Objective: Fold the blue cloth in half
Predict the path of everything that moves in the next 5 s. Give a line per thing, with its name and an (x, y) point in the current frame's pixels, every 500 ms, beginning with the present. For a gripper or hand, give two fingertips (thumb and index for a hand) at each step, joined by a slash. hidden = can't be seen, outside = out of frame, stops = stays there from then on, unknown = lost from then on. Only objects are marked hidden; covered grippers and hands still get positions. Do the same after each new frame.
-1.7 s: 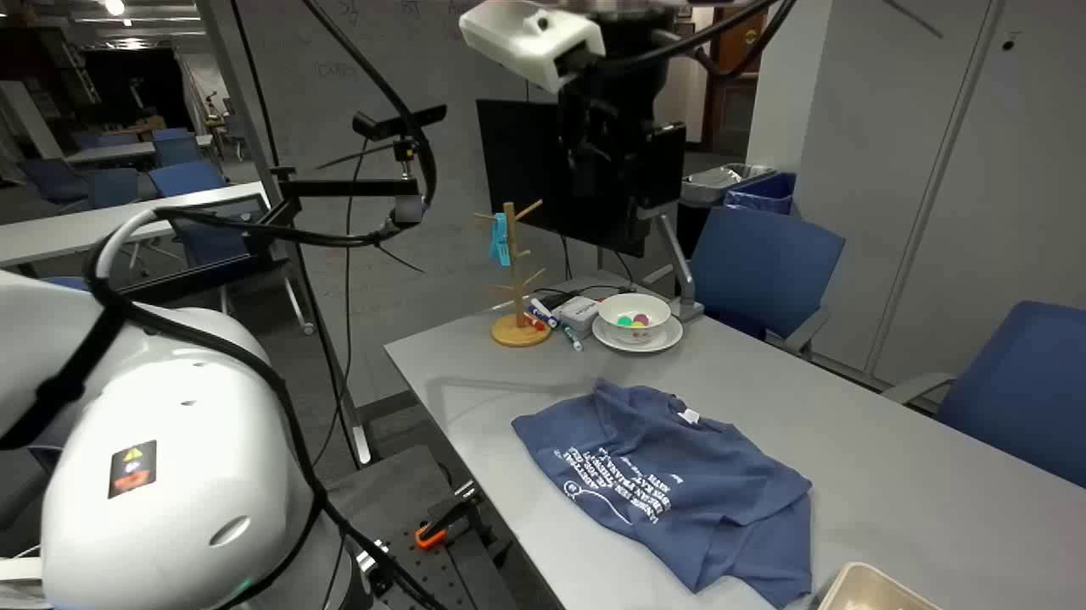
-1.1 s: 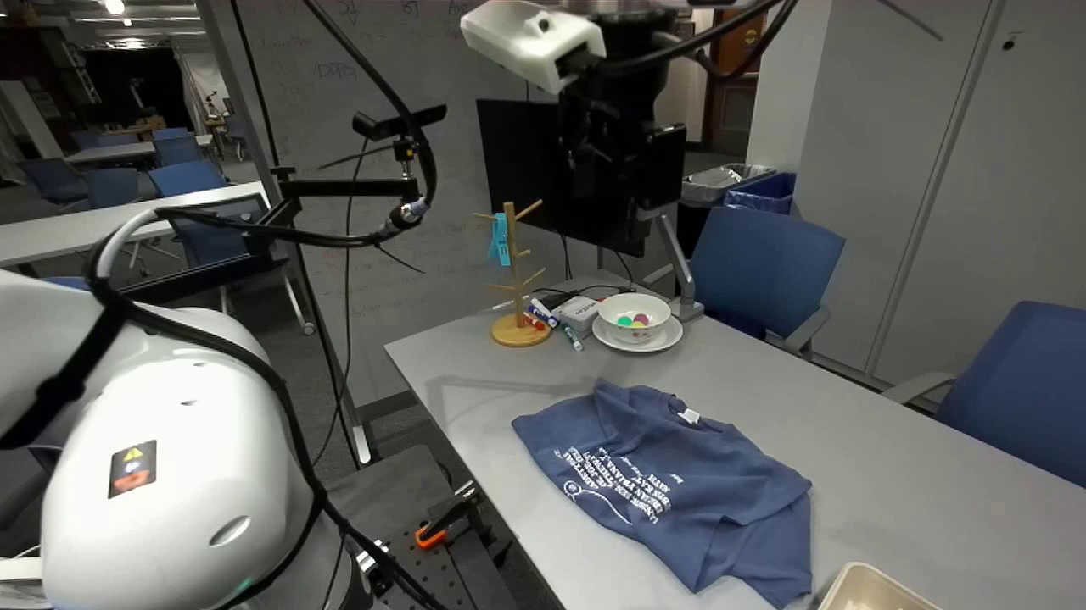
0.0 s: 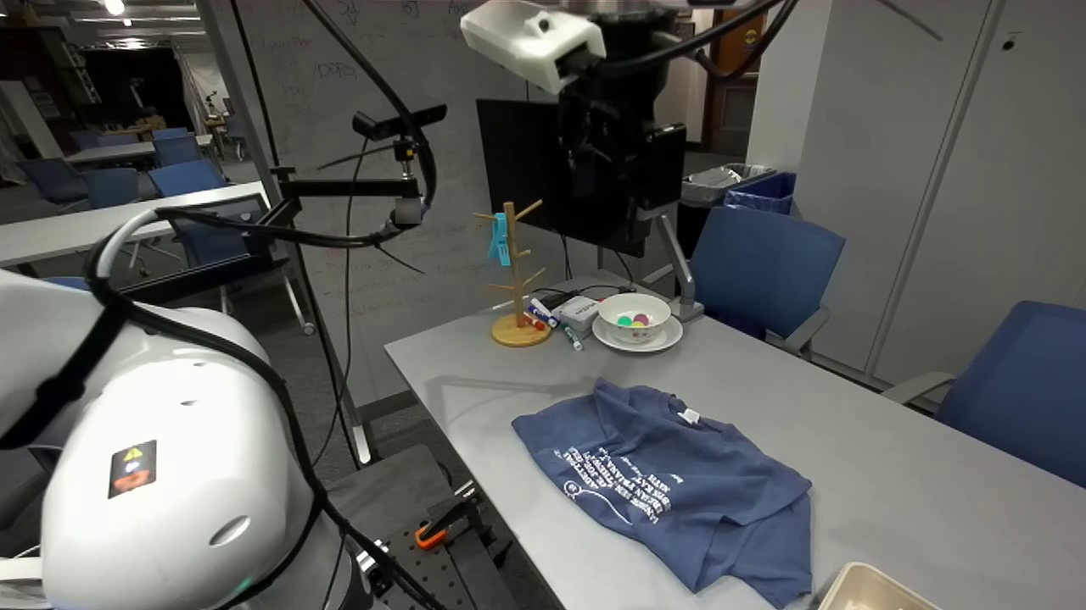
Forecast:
gripper: (640, 237)/(590, 197) (640, 237)/(590, 198) (639, 238)/(589, 198) (639, 238)/(589, 198) (638, 240)/(588, 201) (609, 304)/(564, 265) (585, 350)/(539, 319) (567, 351)/(520, 327) (571, 358)/(523, 334) (586, 405)/(540, 382) (563, 420)/(520, 400)

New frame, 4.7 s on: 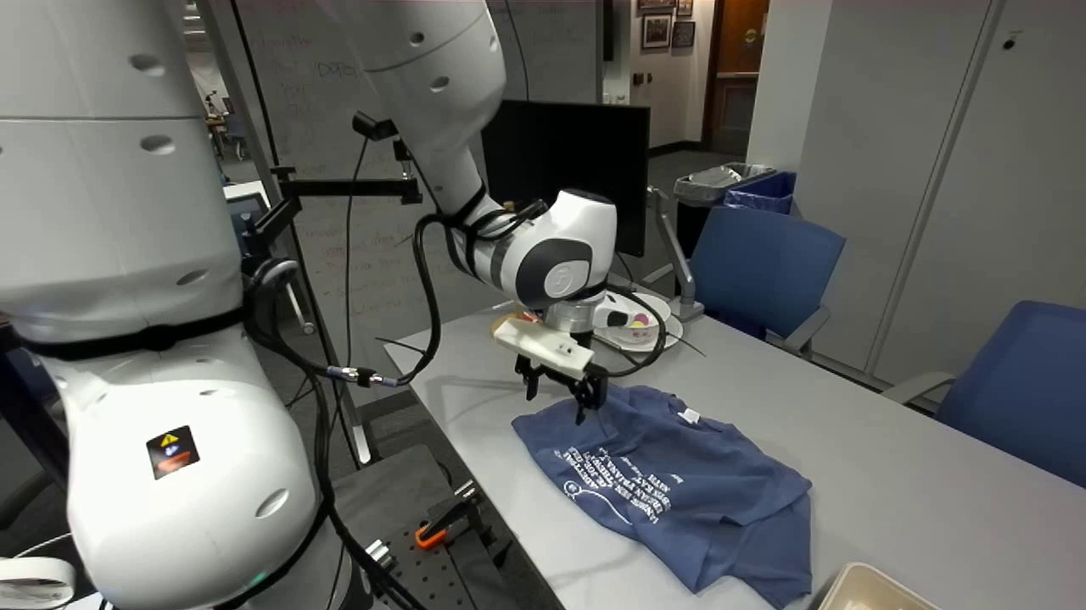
blue printed T-shirt: (675, 485) (675, 485) (675, 485) (672, 482) (667, 479) (662, 475) (662, 474) (662, 474) (660, 473) (658, 473) (657, 465)
human hand: outside outside (17, 300)/(44, 307) outside outside outside (2, 288)/(5, 302) (3, 276)/(9, 290) (4, 267)/(11, 291) outside outside
gripper: (579, 420)/(534, 399) (563, 418)/(520, 399) (561, 429)/(517, 412) (551, 445)/(508, 432) (551, 427)/(509, 419) (546, 415)/(504, 409) (537, 396)/(495, 391) (551, 405)/(509, 406) (546, 401)/(512, 403) (542, 402)/(530, 403) (545, 385)/(543, 386)

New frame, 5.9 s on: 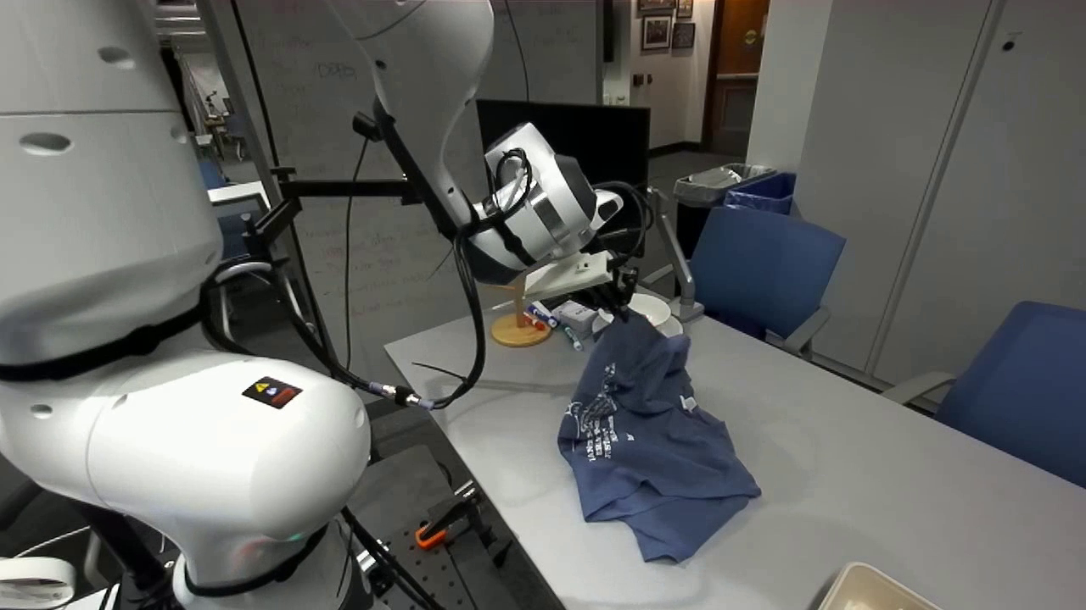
blue printed T-shirt: (652, 441) (658, 465) (655, 480) (655, 480) (655, 480) (655, 480) (655, 480) (655, 480) (655, 480) (658, 481) (664, 484)
human hand: outside outside outside outside outside outside (34, 351)/(51, 369) (44, 337)/(63, 358) (55, 322)/(77, 346) stops
gripper: (624, 316)/(621, 317) (638, 385)/(635, 386) (616, 443)/(596, 440) (598, 406)/(557, 396) (593, 405)/(548, 395) (594, 407)/(549, 397) (656, 399)/(606, 394) (663, 427)/(615, 415) (662, 434)/(614, 423) (656, 437)/(624, 430) (648, 435)/(644, 435)

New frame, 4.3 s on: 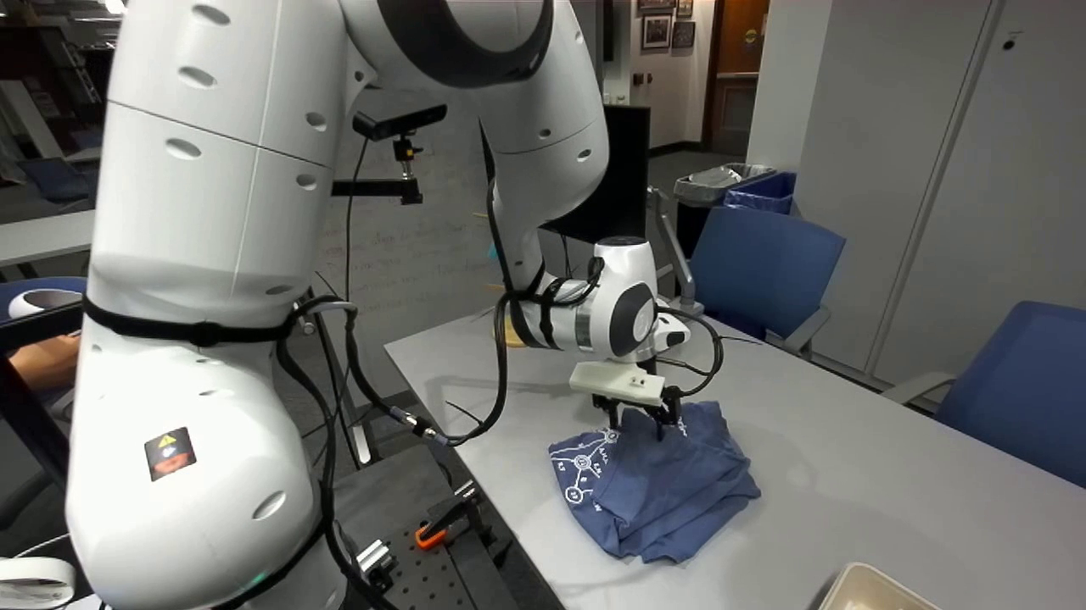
blue printed T-shirt: (655, 480) (661, 483) (668, 486) (697, 501) (706, 508) stops
human hand: (61, 313)/(85, 339) (60, 321)/(83, 342) (60, 329)/(82, 345) (44, 347)/(67, 366) (45, 357)/(68, 383) (53, 375)/(75, 399) (61, 382)/(79, 407) (71, 385)/(79, 413) (62, 371)/(78, 396) (53, 356)/(76, 380) (38, 367)/(65, 390)
gripper: (660, 435)/(616, 425) (651, 437)/(634, 434) (658, 437)/(655, 436) (713, 432)/(703, 433) (737, 426)/(692, 428) (760, 424)/(700, 422) (759, 447)/(700, 436) (734, 453)/(681, 439) (720, 475)/(699, 467) (699, 476)/(698, 476) (737, 459)/(735, 459)

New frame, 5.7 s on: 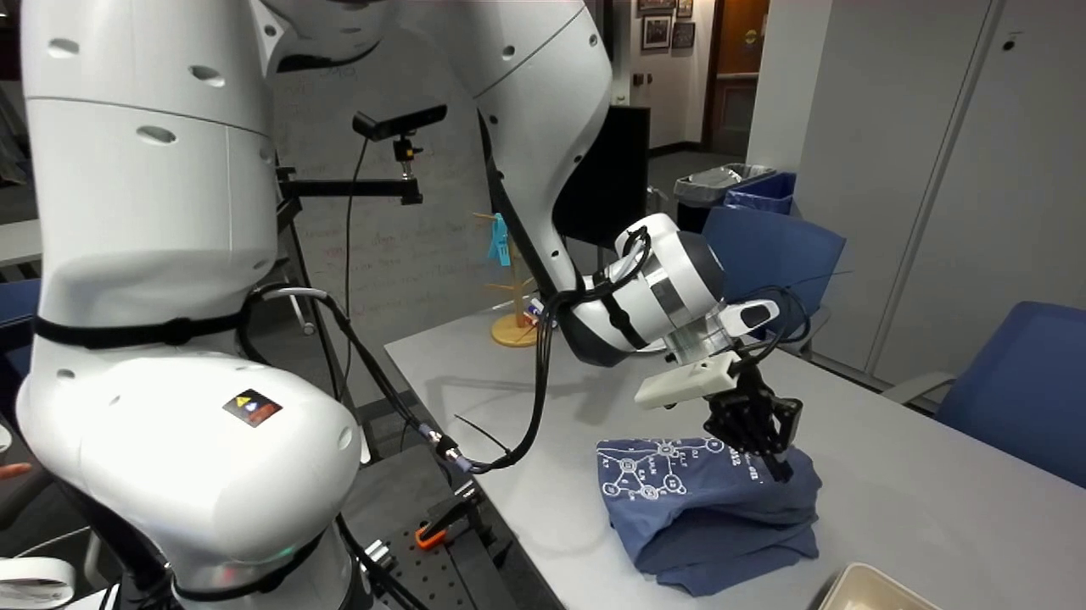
blue printed T-shirt: (708, 507) (711, 512) (713, 513) (713, 513) (713, 513) (713, 513) (713, 513) (709, 511) (689, 500) (669, 488) (652, 478)
human hand: (3, 441)/(29, 468) (4, 419)/(26, 439) (28, 394)/(55, 416) (52, 387)/(77, 411) (68, 389)/(82, 410) (72, 403)/(86, 420) (68, 420)/(88, 432) outside outside outside (115, 291)/(145, 312)
gripper: (786, 475)/(784, 475) (804, 497)/(767, 493) (769, 440)/(713, 427) (756, 420)/(713, 395) (750, 440)/(714, 408) (751, 492)/(727, 448) (749, 510)/(726, 461) (751, 534)/(724, 484) (747, 537)/(716, 490) (716, 505)/(680, 468) (689, 484)/(651, 454)

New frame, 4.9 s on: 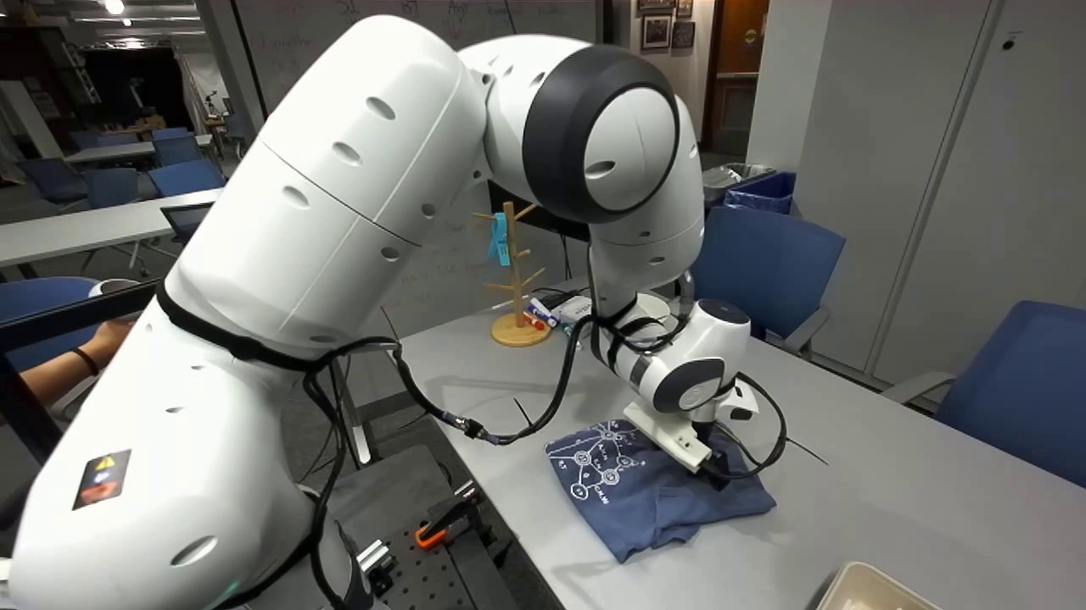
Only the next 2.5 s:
human hand: (115, 302)/(146, 319) (66, 263)/(96, 275) (5, 234)/(37, 234) outside outside outside
gripper: (694, 488)/(656, 456) (682, 477)/(642, 451) (666, 446)/(625, 425) (635, 399)/(595, 382) (610, 349)/(569, 335) (591, 341)/(550, 326)

